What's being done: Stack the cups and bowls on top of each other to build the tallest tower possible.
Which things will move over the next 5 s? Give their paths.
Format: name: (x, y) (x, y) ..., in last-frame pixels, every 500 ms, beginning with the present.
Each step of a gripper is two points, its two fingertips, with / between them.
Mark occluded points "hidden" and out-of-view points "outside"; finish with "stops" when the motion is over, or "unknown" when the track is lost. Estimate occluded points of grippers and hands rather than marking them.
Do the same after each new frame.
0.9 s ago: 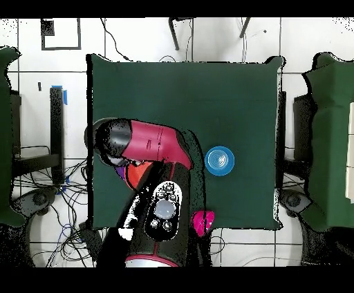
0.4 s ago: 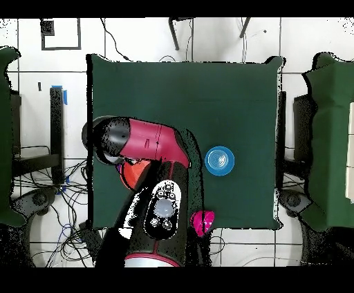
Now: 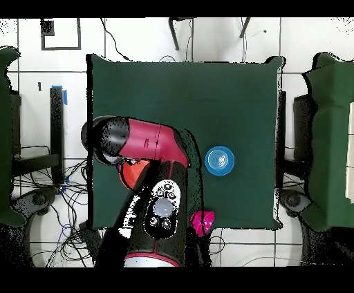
red bowl: (144, 167) (142, 165) (136, 163) (133, 162) (129, 160) (127, 158) (124, 157) (123, 157) (125, 155) (130, 153) (138, 155)
gripper: (133, 153)/(133, 153) (131, 152)/(131, 152) (125, 146)/(125, 146) (120, 144)/(120, 144) (116, 143)/(116, 143) (115, 139)/(115, 139) (110, 139)/(110, 139) (110, 139)/(110, 139) (110, 138)/(110, 138) (112, 138)/(112, 138) (120, 140)/(120, 140)

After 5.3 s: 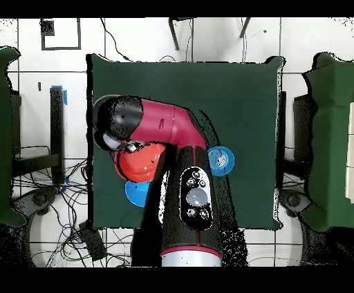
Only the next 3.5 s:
red bowl: (142, 157) (148, 161) (153, 163) (186, 156) hidden (192, 143) (192, 144) (195, 145)
gripper: (127, 141)/(127, 141) (131, 145)/(131, 145) (134, 152)/(135, 153) (132, 142)/(141, 150) (143, 130)/(151, 138) (153, 128)/(162, 134) (161, 128)/(170, 134) (165, 131)/(173, 137)

